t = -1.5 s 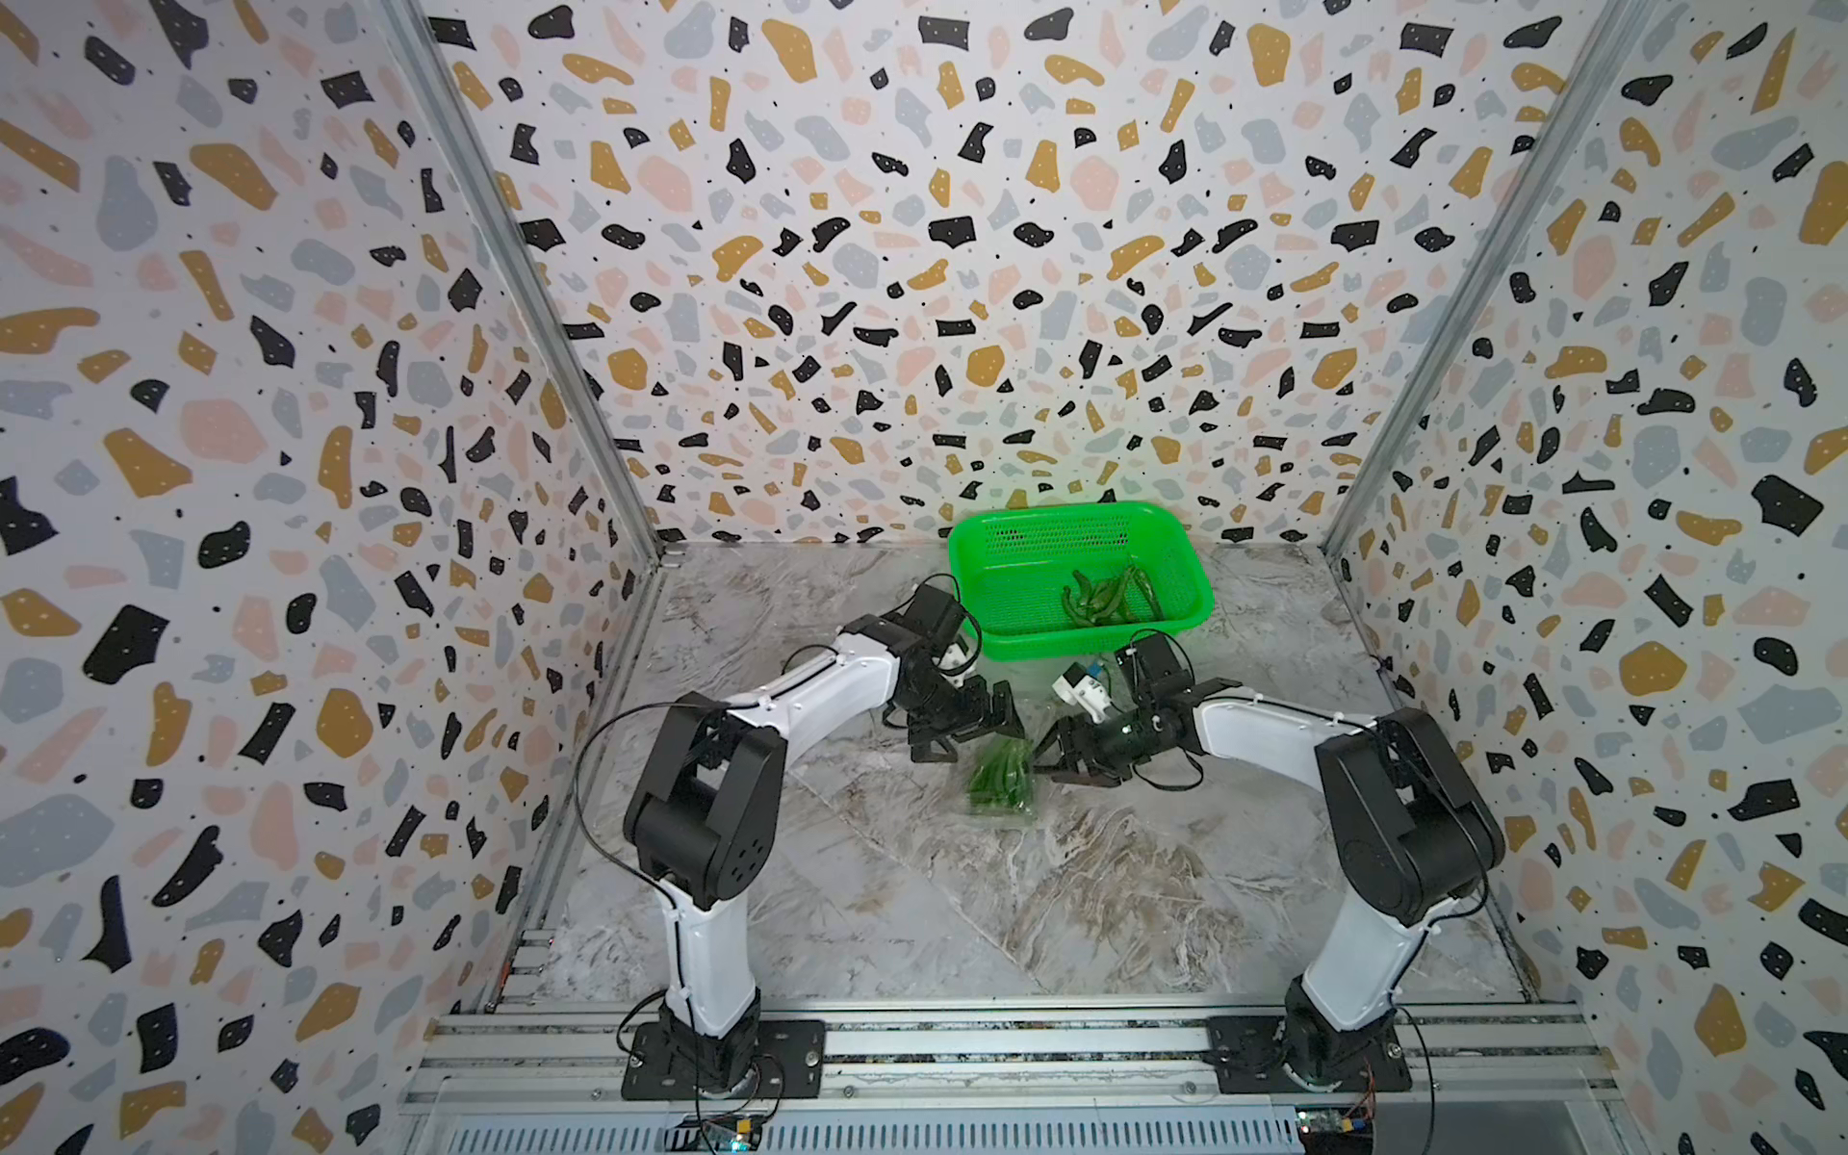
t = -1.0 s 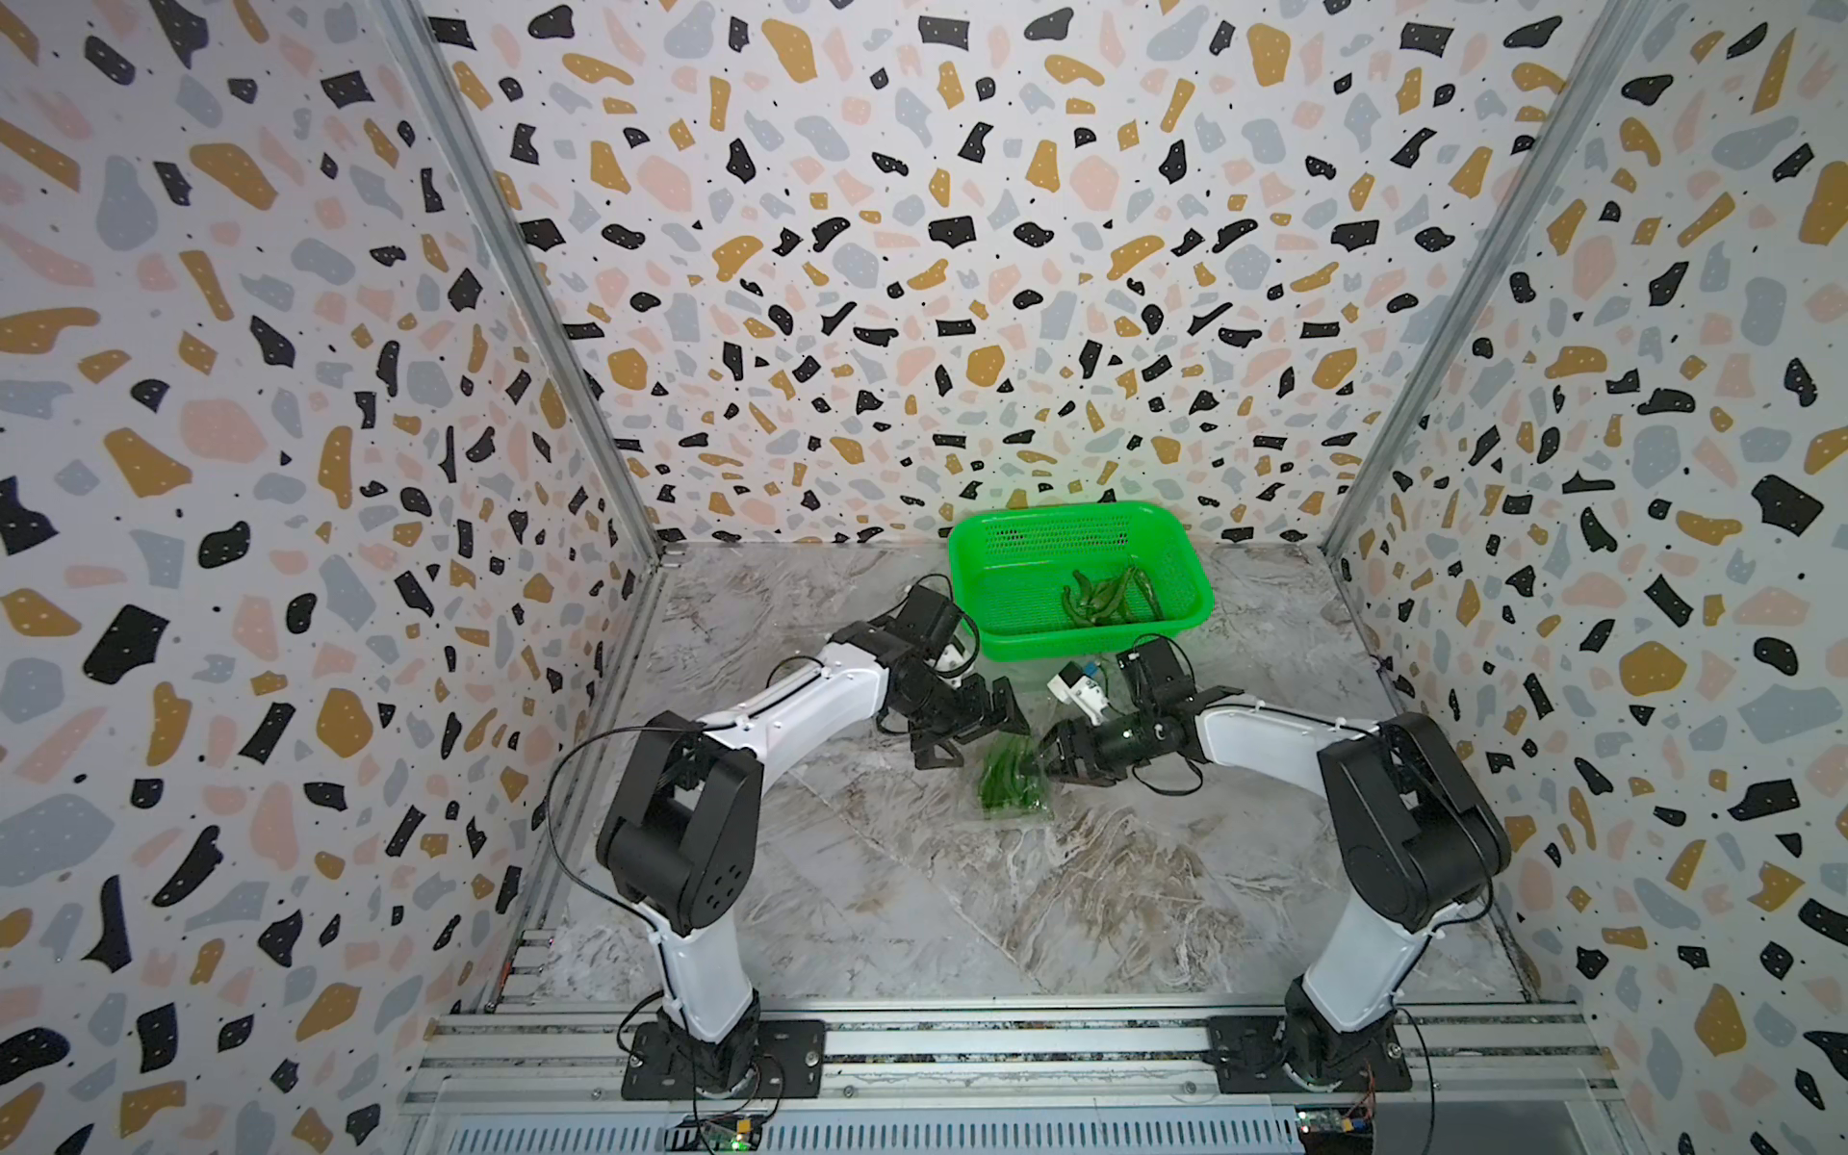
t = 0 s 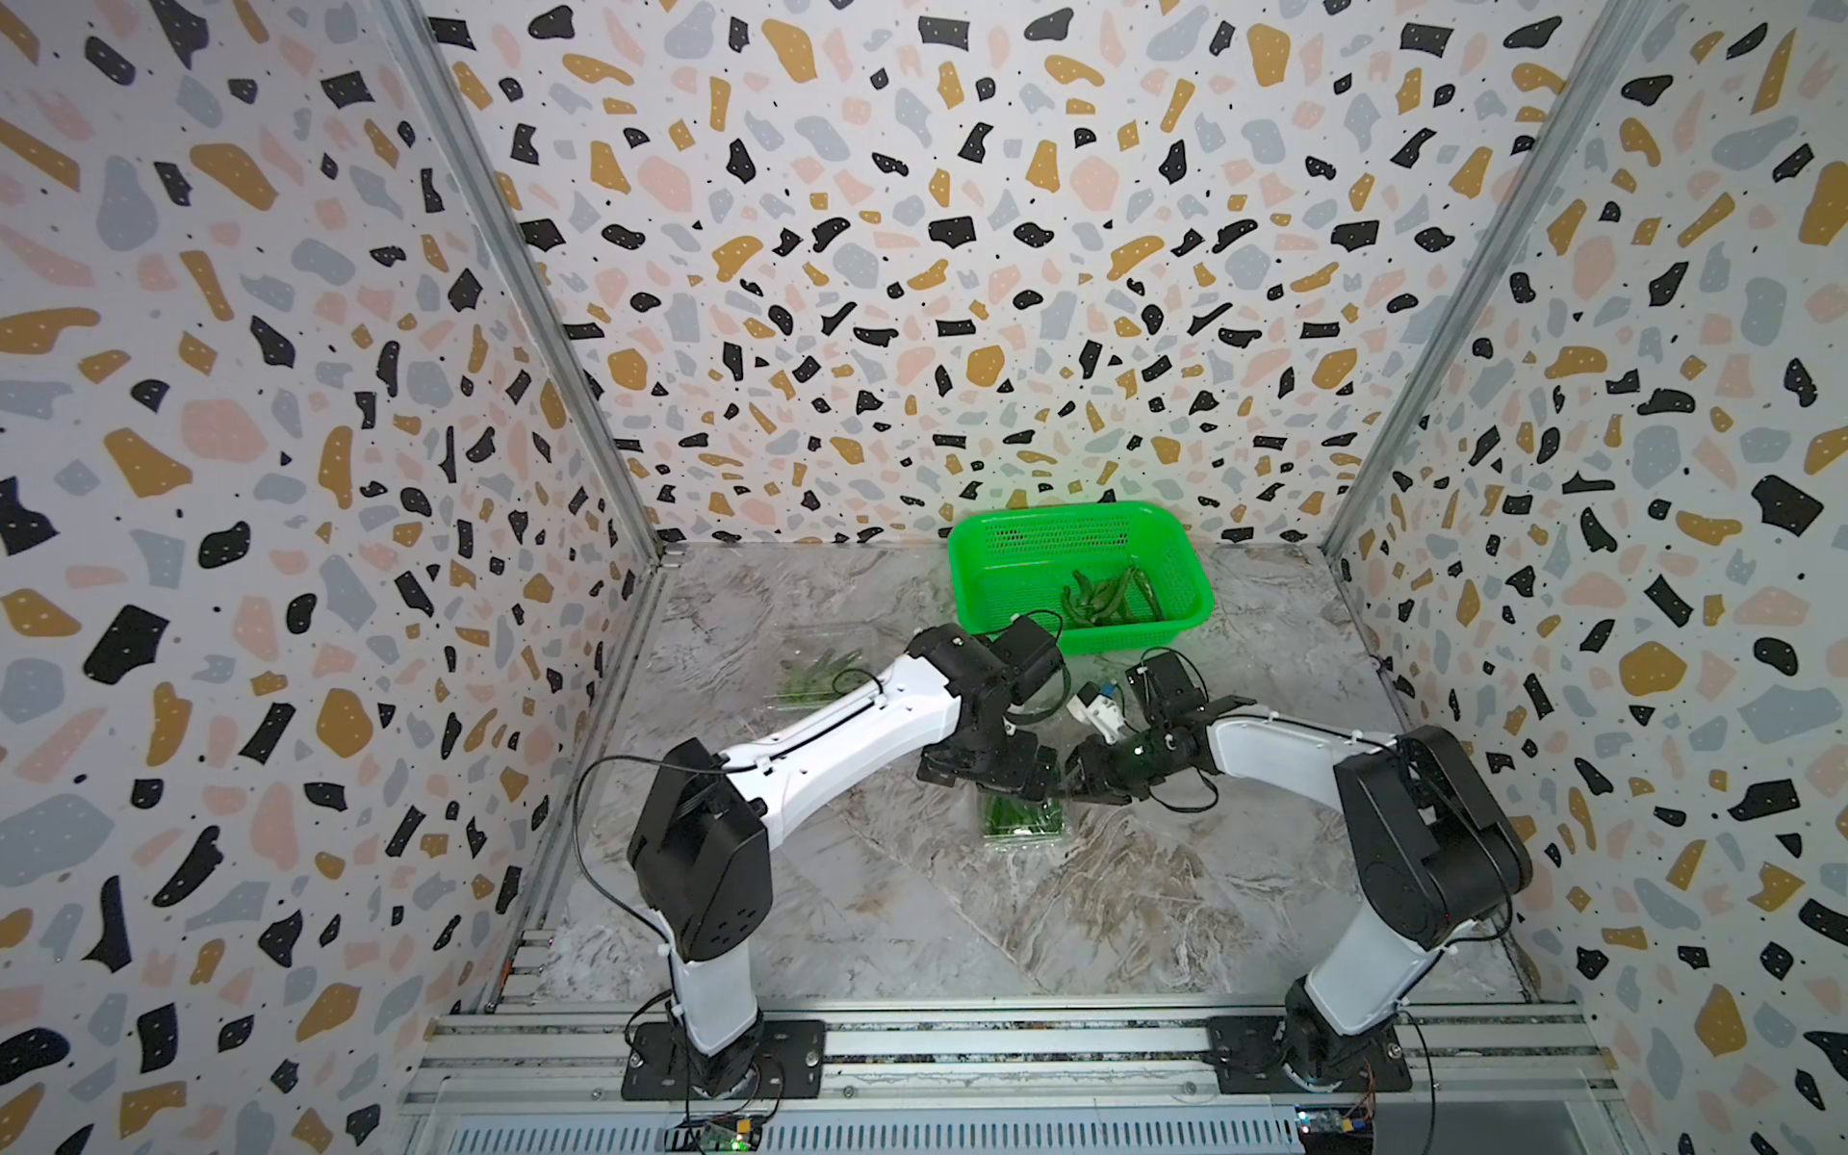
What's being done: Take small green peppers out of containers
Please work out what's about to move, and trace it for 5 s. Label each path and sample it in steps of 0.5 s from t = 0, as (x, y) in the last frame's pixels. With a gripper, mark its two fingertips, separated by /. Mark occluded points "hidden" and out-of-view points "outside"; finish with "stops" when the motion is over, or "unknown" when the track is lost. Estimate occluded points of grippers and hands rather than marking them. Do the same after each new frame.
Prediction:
small green pepper: (1013, 794) (1010, 799) (1006, 804) (1002, 808) (1015, 807) (1025, 806) (1024, 805) (1019, 774) (1042, 660) (1068, 597) (1067, 613)
left gripper: (970, 785)/(1051, 794) (986, 791)/(1057, 793) (1001, 797)/(1063, 792) (1016, 803)/(1068, 791) (928, 790)/(982, 791) (862, 776)/(917, 787) (877, 763)/(935, 765) stops
right gripper: (1060, 780)/(1068, 794) (1056, 786)/(1065, 800) (1052, 793)/(1063, 806) (1048, 800)/(1060, 811) (1063, 784)/(1074, 794) (1063, 777)/(1076, 787) (1020, 799)/(1039, 816) (1026, 791)/(1039, 804) (1051, 696)/(1062, 708) (1064, 616)/(1075, 628) (1068, 628)/(1083, 639)

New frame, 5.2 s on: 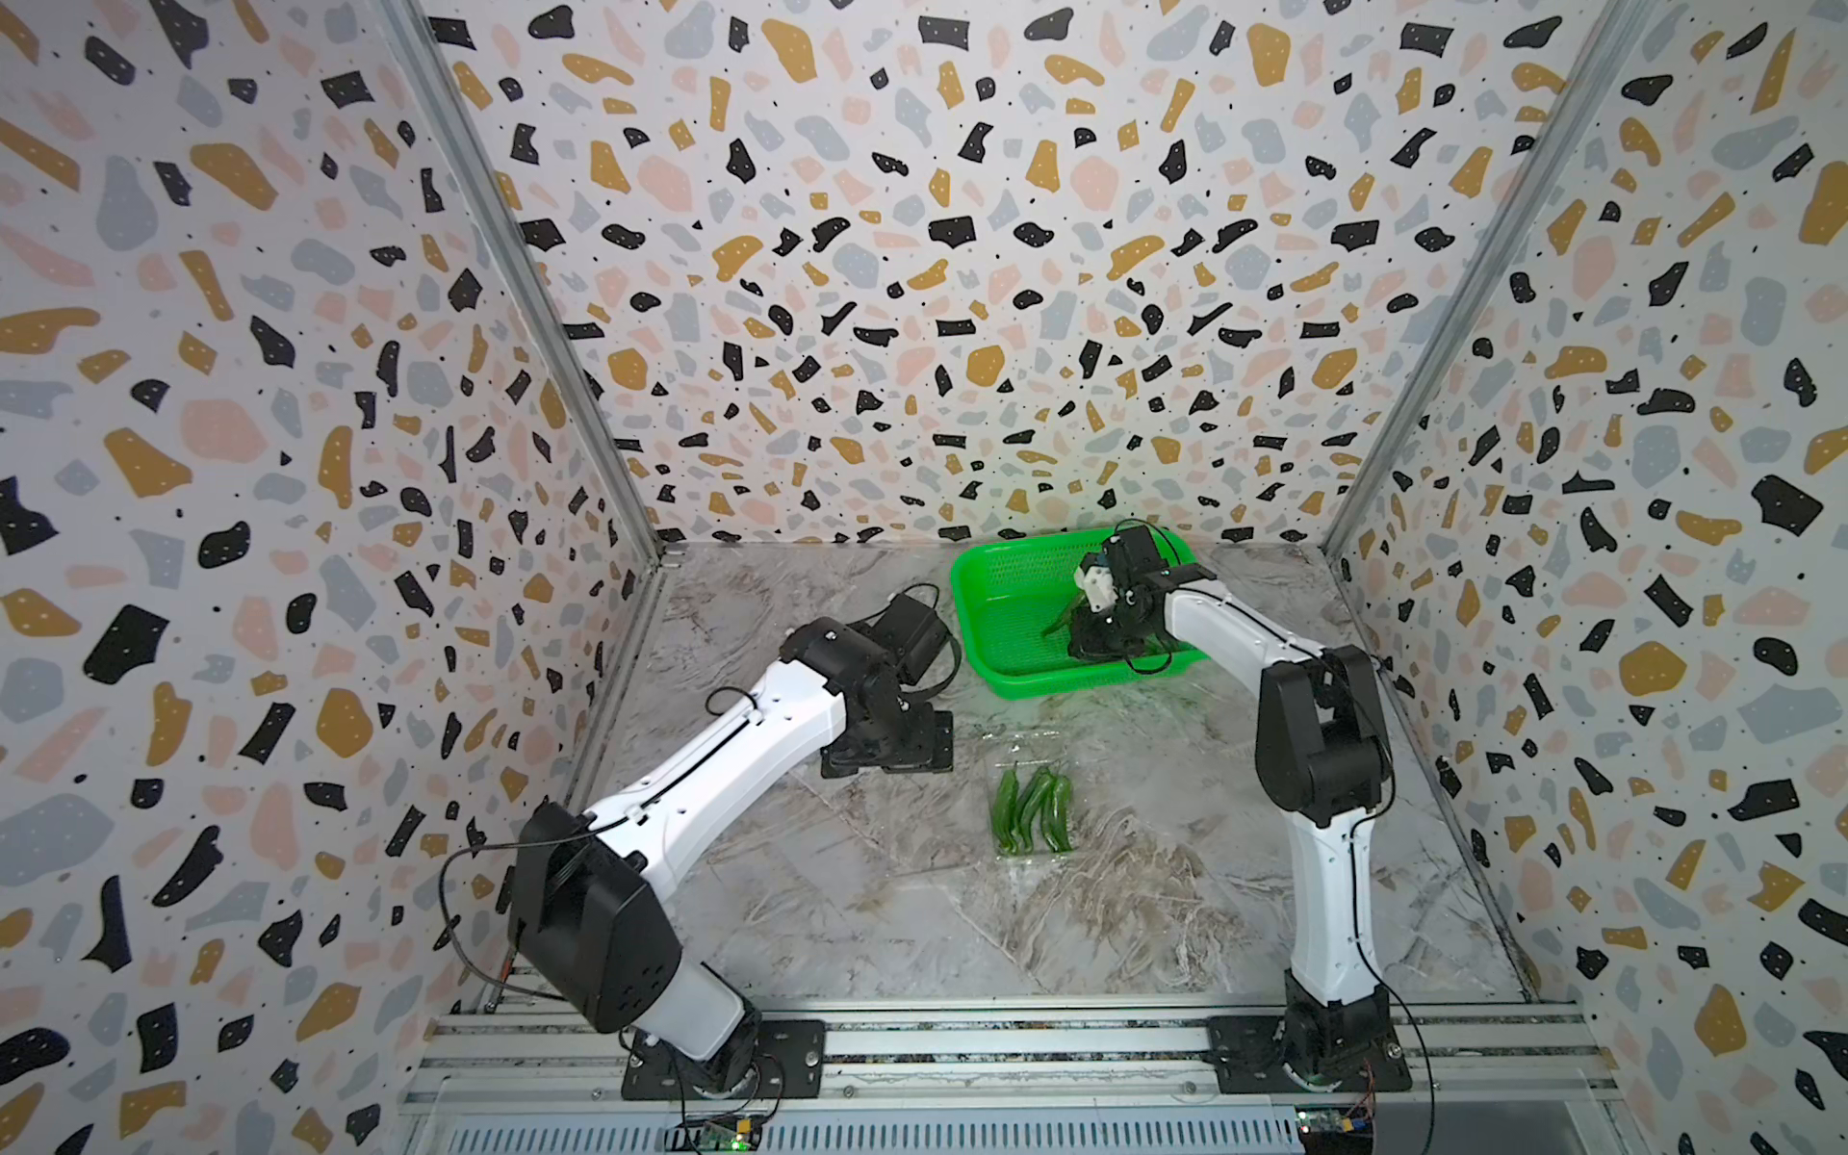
small green pepper: (1042, 808) (1042, 808) (1042, 807) (1042, 804) (1035, 747) (1052, 690) (1056, 752) (1055, 774) (1053, 797) stops
right gripper: (1071, 644)/(1089, 655) (1050, 709)/(1071, 722) (1036, 763)/(1058, 777) (1034, 799)/(1055, 814) (1047, 779)/(1058, 788) (1065, 721)/(1076, 730) (1061, 779)/(1073, 787) (1055, 788)/(1068, 798) stops

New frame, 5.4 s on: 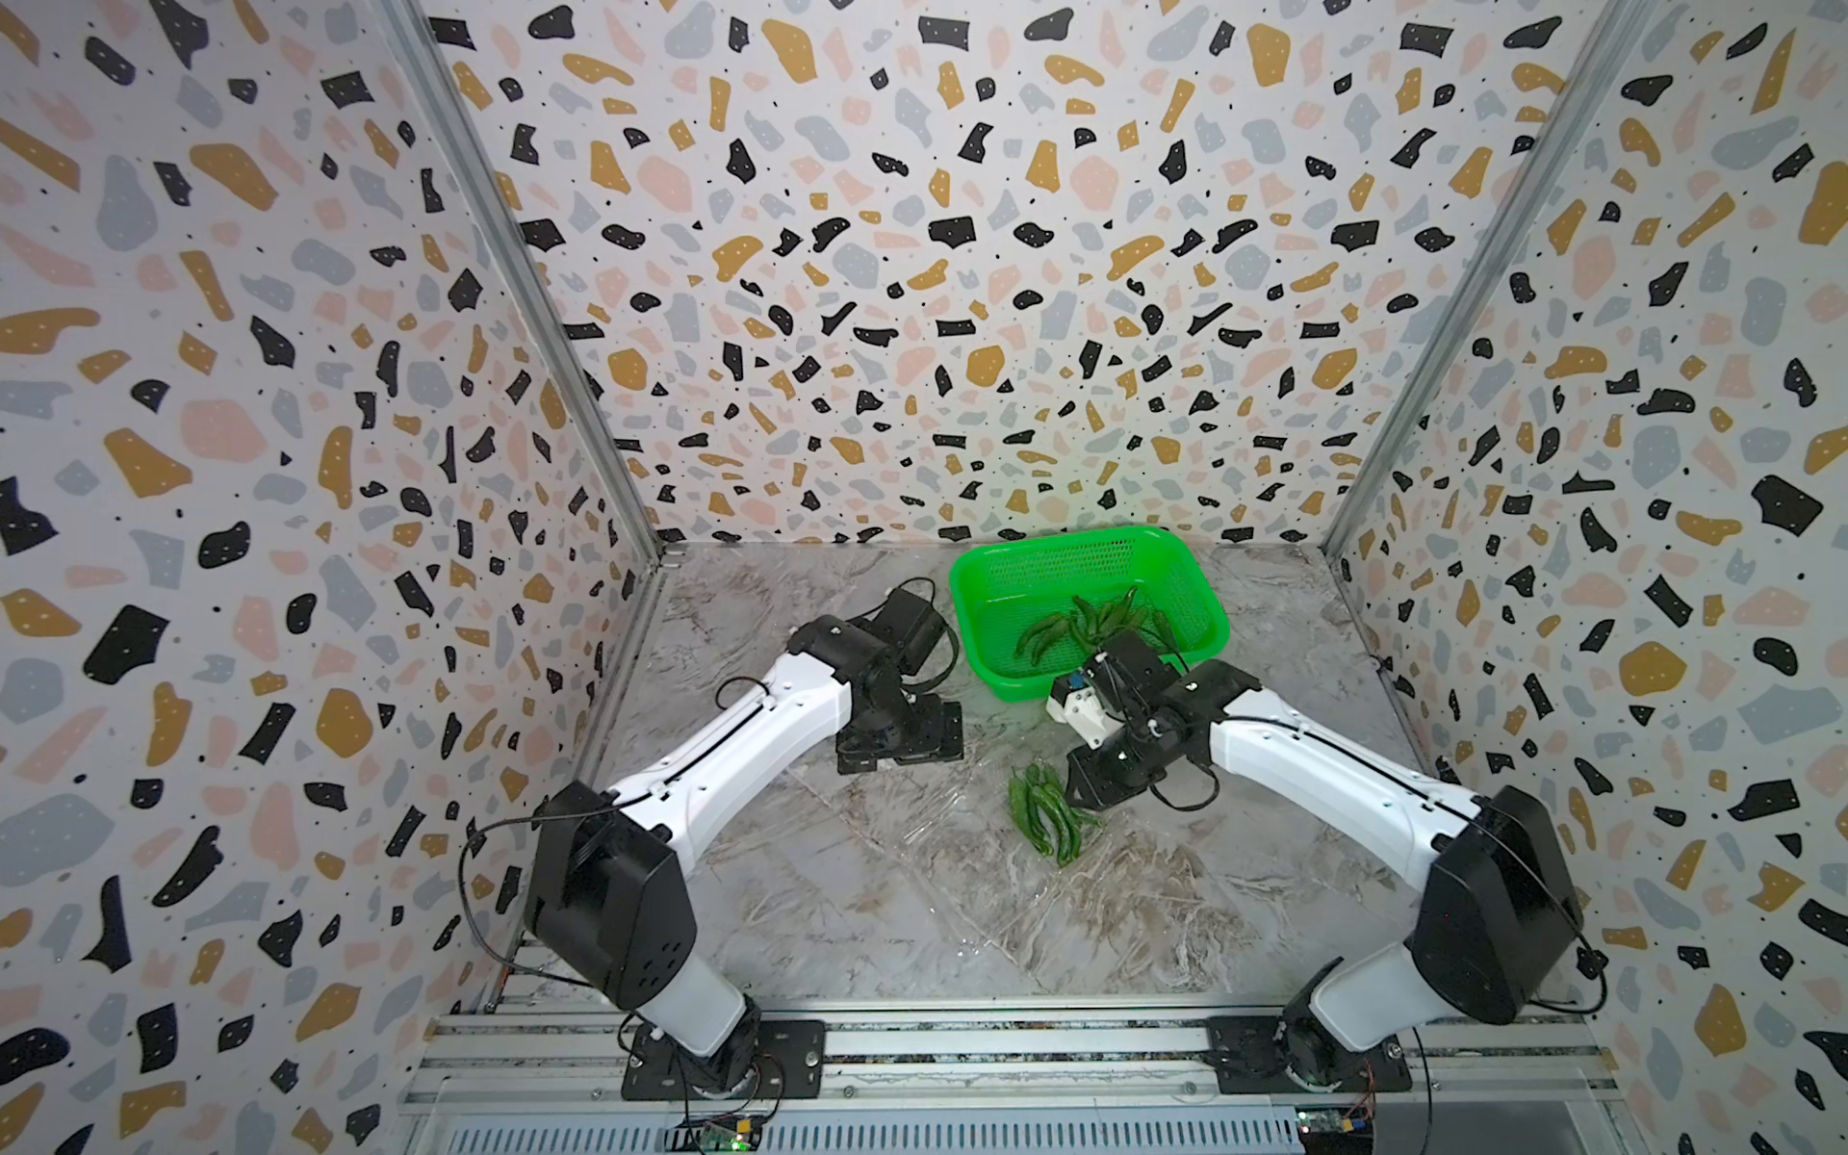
small green pepper: (1054, 808) (1051, 806) (1051, 785) (1069, 653) (1072, 622) stops
small green pepper: (1066, 820) (1060, 817) (1063, 806) (1058, 801) (1057, 800) (1057, 800) (1052, 797) (1044, 794) (1051, 740) (1082, 620) (1089, 625)
right gripper: (1066, 794)/(1086, 808) (1048, 823)/(1066, 834) (1066, 803)/(1077, 811) (1077, 673)/(1088, 682) (1072, 654)/(1088, 666) (1060, 676)/(1084, 692) (1055, 717)/(1077, 732) (1053, 765)/(1070, 778) (1061, 754)/(1075, 764) (1082, 641)/(1095, 650) (1082, 637)/(1101, 649)

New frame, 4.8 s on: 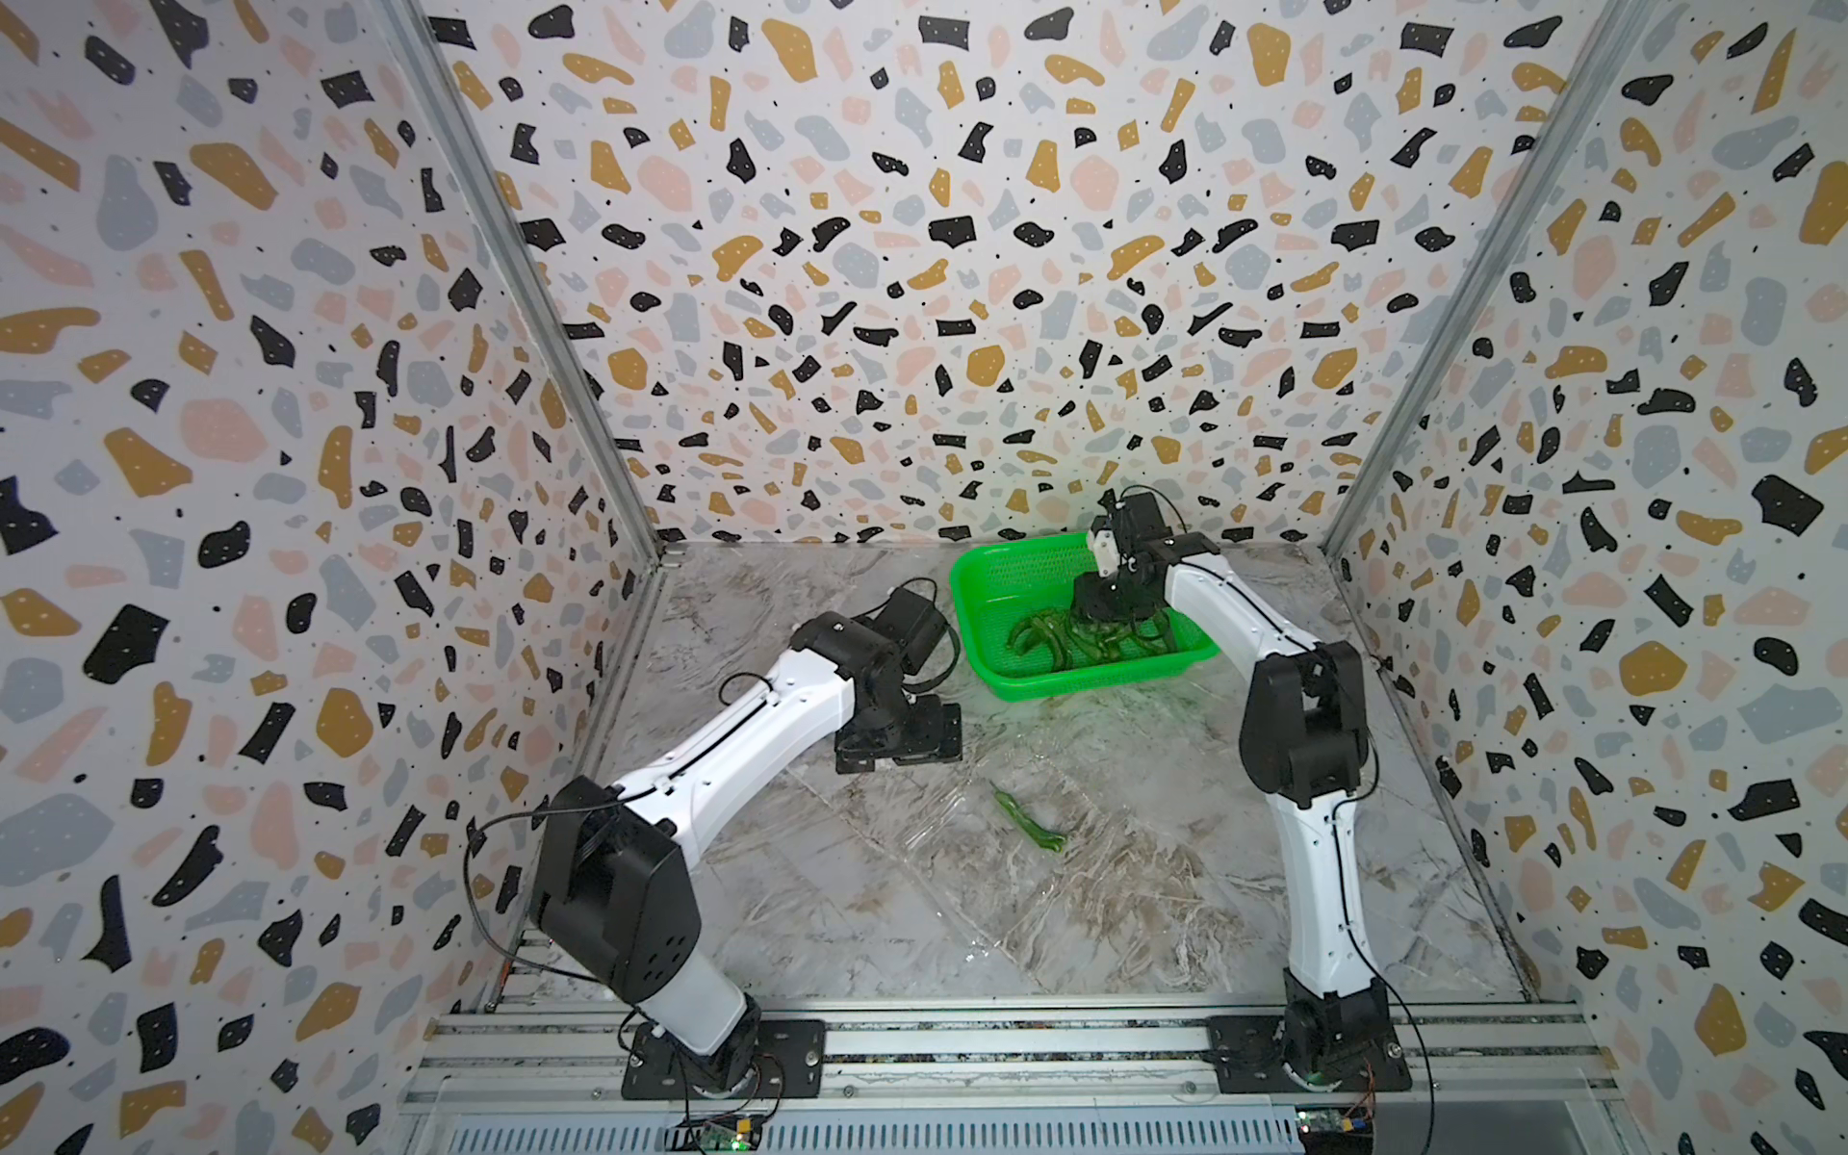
clear plastic clamshell container: (1037, 791) (1037, 791) (1040, 798) (1034, 804) (1034, 805) (1033, 802) (1031, 800) (1031, 800) (1031, 800) (1034, 791) (1113, 766)
small green pepper: (1028, 823) (1028, 823) (1040, 827) (1040, 839) (1036, 841) (1045, 814) (1057, 693) (1051, 613) (1008, 624) stops
left gripper: (889, 768)/(959, 754) (881, 783)/(950, 765) (881, 783)/(951, 769) (877, 792)/(949, 777) (881, 788)/(953, 771) (881, 783)/(953, 765) (880, 757)/(952, 740) (873, 751)/(947, 732) (859, 754)/(934, 731) (847, 743)/(922, 715) (806, 721)/(885, 686)
right gripper: (1071, 612)/(1089, 621) (1103, 687)/(1126, 705) (1107, 820)/(1128, 832) (1070, 839)/(1091, 855) (1039, 829)/(1061, 845) (1037, 826)/(1053, 837) (1047, 695)/(1061, 706) (1065, 589)/(1083, 598) (1044, 660)/(1071, 673) (1059, 765)/(1080, 779) (1161, 769)/(1175, 779)

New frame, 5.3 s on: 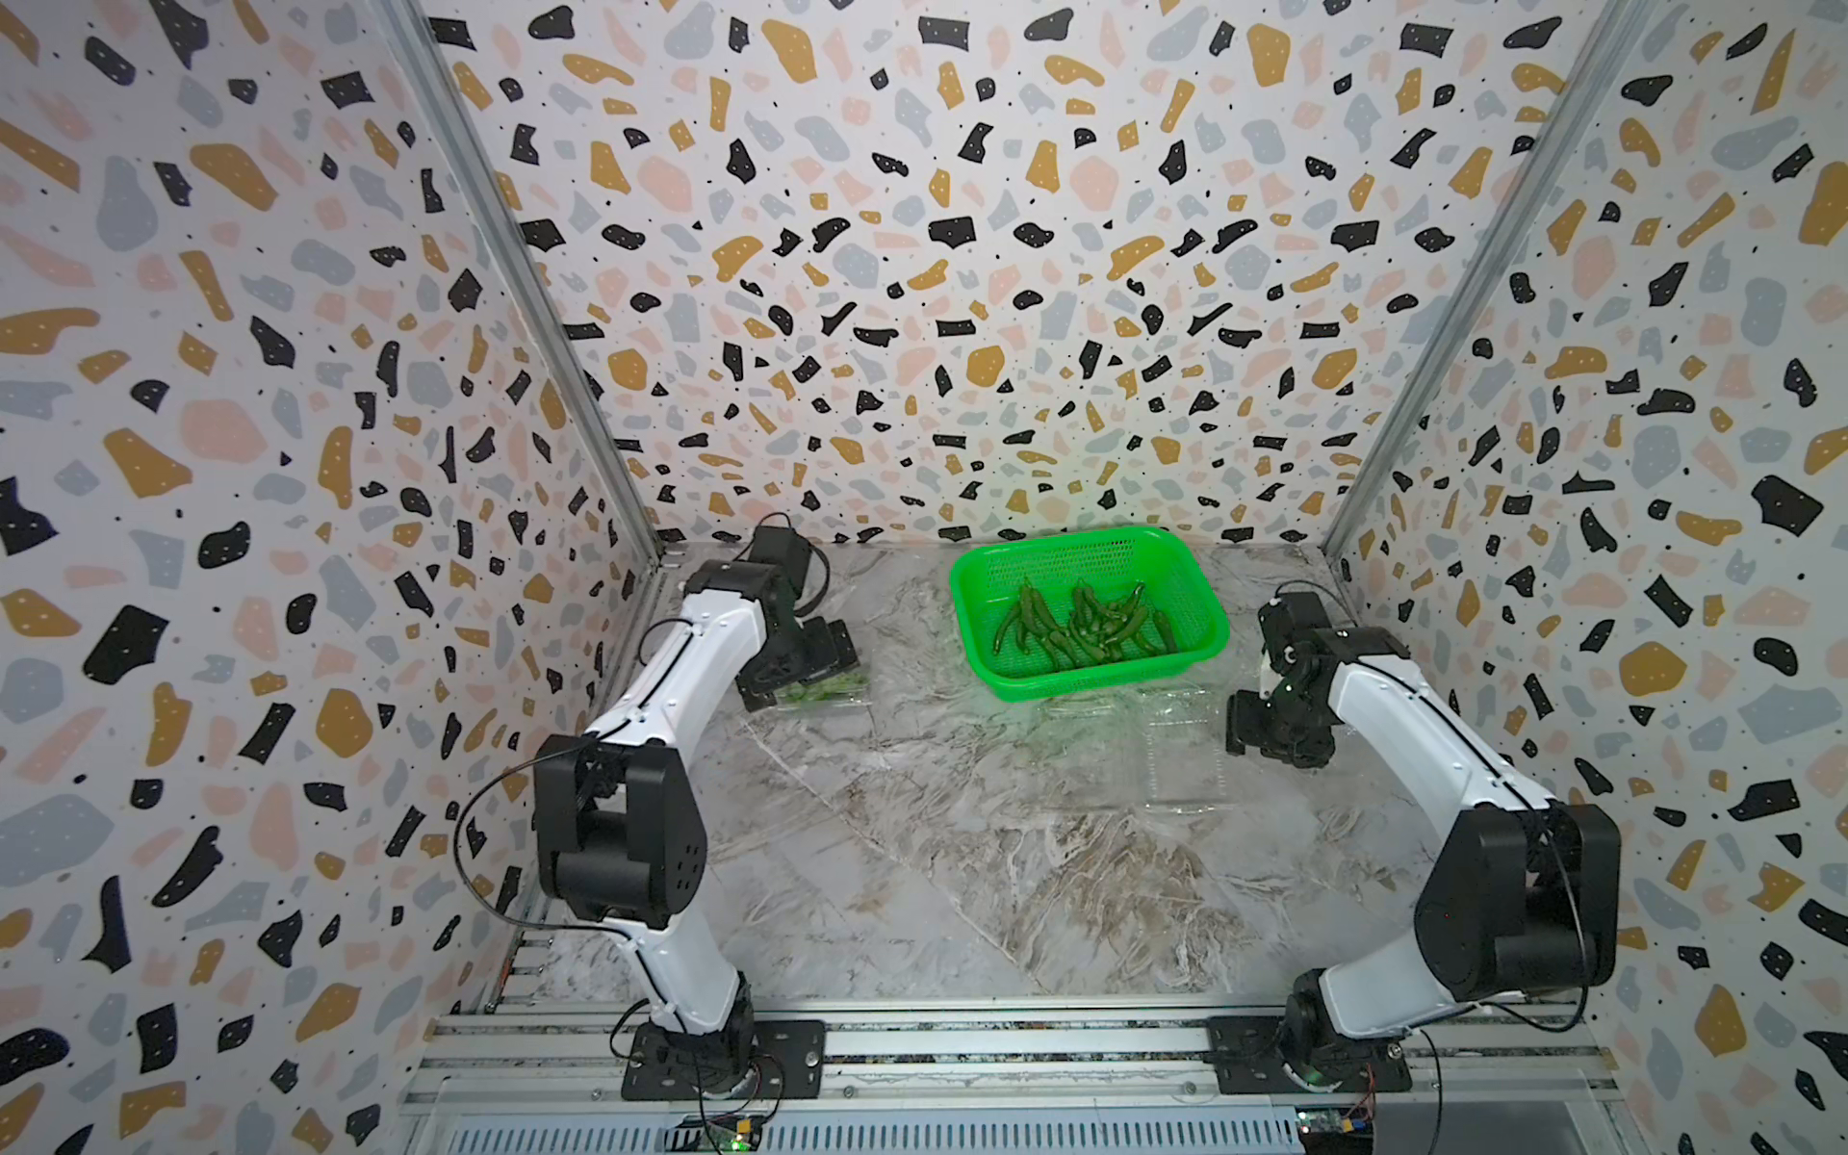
clear plastic clamshell container: (823, 676) (823, 676) (834, 704) (855, 764) (876, 775) (896, 779) (928, 784) (953, 785) (954, 799) stops
left gripper: (774, 705)/(855, 664) (754, 607)/(823, 580) (796, 662)/(858, 631) (803, 733)/(870, 698) (819, 772)/(886, 732) (843, 785)/(909, 735) (872, 793)/(932, 726) (900, 790)/(943, 718) (904, 834)/(942, 764) (863, 887)/(921, 818) (854, 805)/(921, 750)
right gripper: (1227, 742)/(1242, 751) (1030, 712)/(1053, 726) (958, 761)/(977, 766) (948, 764)/(966, 767) (929, 763)/(946, 766) (925, 765)/(942, 770) (947, 780)/(963, 784) (969, 783)/(983, 788) (957, 746)/(974, 752) (942, 749)/(960, 752) (1004, 762)/(1021, 768)

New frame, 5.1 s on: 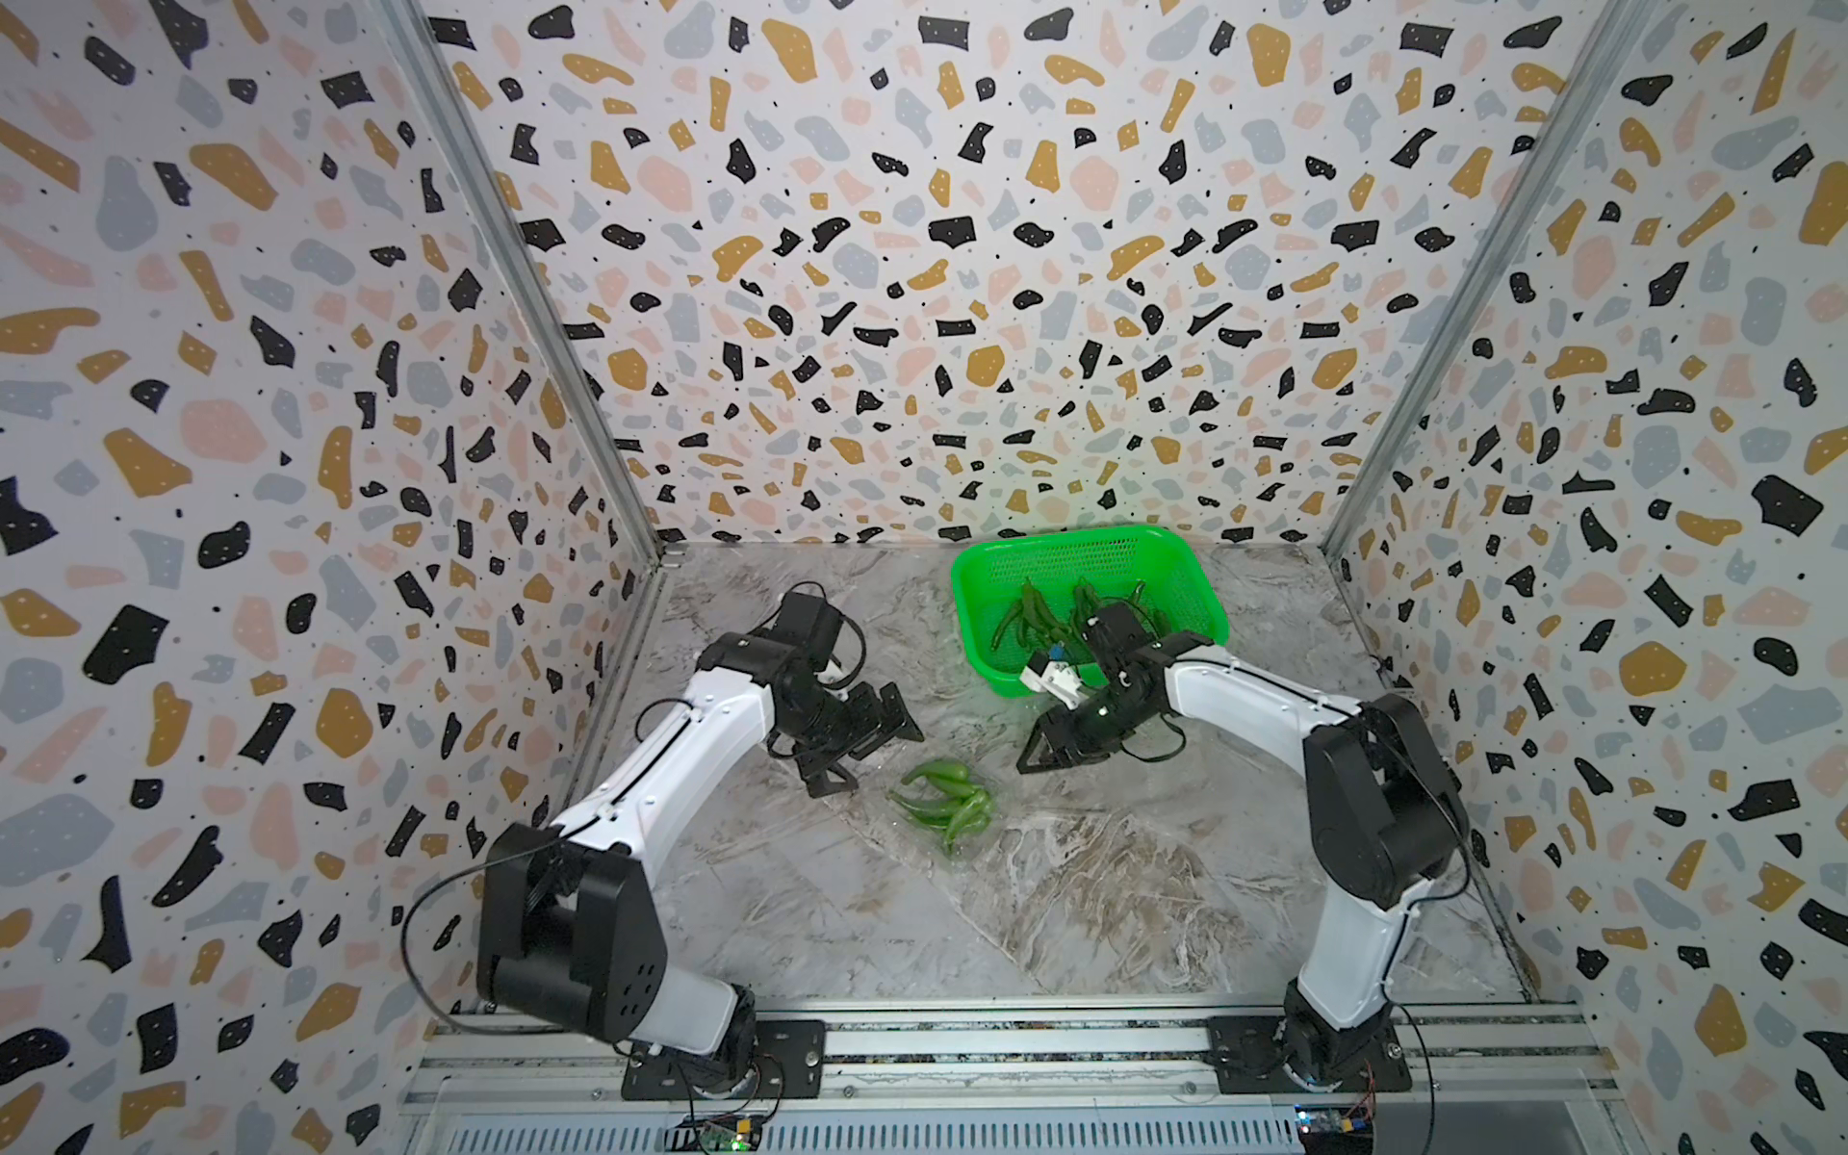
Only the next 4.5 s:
clear plastic clamshell container: (941, 800) (927, 832) (925, 842) (923, 847) (919, 851) (922, 846) (927, 838) (937, 830) (953, 819) (969, 808)
left gripper: (852, 788)/(921, 736) (866, 832)/(927, 769) (858, 792)/(927, 747) (860, 788)/(929, 748) (881, 786)/(948, 746) (886, 784)/(953, 744) (886, 783)/(953, 743) (891, 774)/(958, 737) (902, 756)/(970, 725) (913, 738)/(982, 713)
right gripper: (1016, 765)/(1034, 771) (977, 796)/(991, 802) (1029, 783)/(1046, 791) (1028, 802)/(1045, 808) (987, 816)/(1004, 822) (973, 809)/(991, 814) (969, 793)/(987, 796) (979, 790)/(996, 793) (1004, 799)/(1022, 804) (1030, 809)/(1047, 814)

